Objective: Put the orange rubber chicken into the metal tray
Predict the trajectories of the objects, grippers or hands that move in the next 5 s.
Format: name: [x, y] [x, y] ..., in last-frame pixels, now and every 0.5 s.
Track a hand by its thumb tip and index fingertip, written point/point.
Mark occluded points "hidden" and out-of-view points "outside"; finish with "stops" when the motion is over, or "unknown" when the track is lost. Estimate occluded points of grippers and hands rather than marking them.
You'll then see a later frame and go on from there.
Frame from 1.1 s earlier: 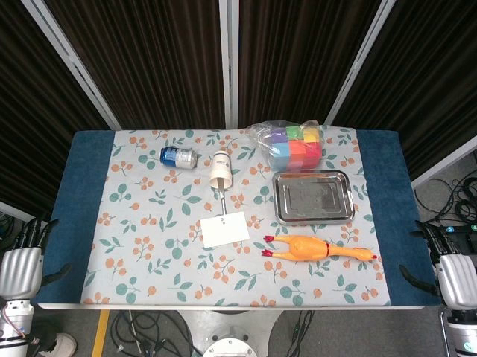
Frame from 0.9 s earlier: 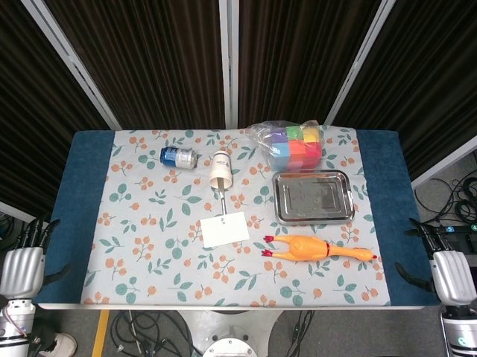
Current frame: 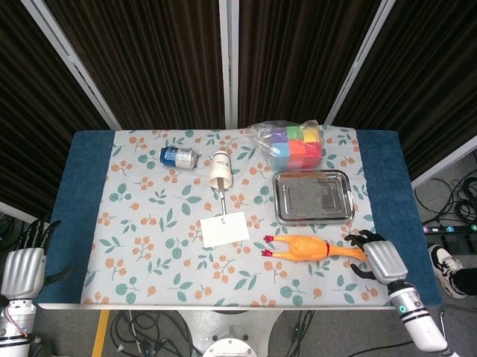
orange rubber chicken: [315, 249] [315, 249] [309, 240] [292, 227] [244, 215] [217, 208] [205, 209] [202, 210] [200, 214] stops
left robot hand: [72, 266]/[61, 221] [70, 267]/[60, 222] [80, 258]/[68, 213] [101, 242]/[91, 196] [147, 225]/[152, 175] [177, 231]/[190, 184] [184, 236]/[196, 192] [189, 233]/[191, 200] [188, 228]/[188, 202] [186, 224]/[187, 200] [186, 227]/[193, 192]
right robot hand: [351, 265]/[344, 238] [338, 257]/[332, 235] [328, 247]/[322, 229] [311, 232]/[303, 216] [263, 217]/[247, 200] [226, 213]/[211, 196] [211, 214]/[196, 197] [208, 217]/[191, 200] [206, 223]/[190, 207] [205, 225]/[190, 211] [208, 219]/[193, 203]

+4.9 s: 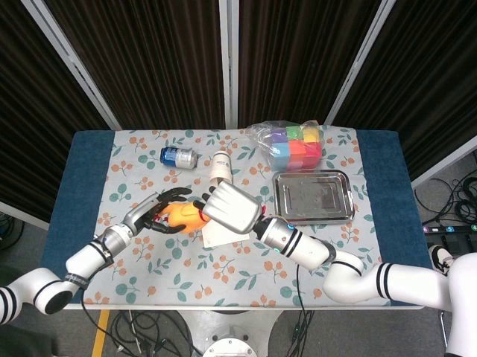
orange rubber chicken: [202, 215] [200, 213] [198, 219] [197, 219] [211, 214] [248, 204] [303, 203] [317, 203] [318, 196] stops
left robot hand: [186, 226]/[192, 191] [188, 229]/[195, 195] [187, 225]/[186, 205] [183, 224]/[184, 202] [177, 230]/[180, 185] [159, 225]/[159, 178] [138, 226]/[132, 180] [132, 227]/[124, 181] [133, 230]/[125, 183] [131, 231]/[124, 185] [121, 229]/[113, 182]
right robot hand: [209, 219]/[194, 203] [206, 219]/[190, 203] [204, 226]/[189, 211] [204, 228]/[191, 214] [222, 219]/[207, 202] [276, 213]/[262, 192] [325, 213]/[321, 196] [336, 213]/[336, 198] [337, 207]/[337, 194] [335, 207]/[339, 170] [346, 216]/[348, 167]

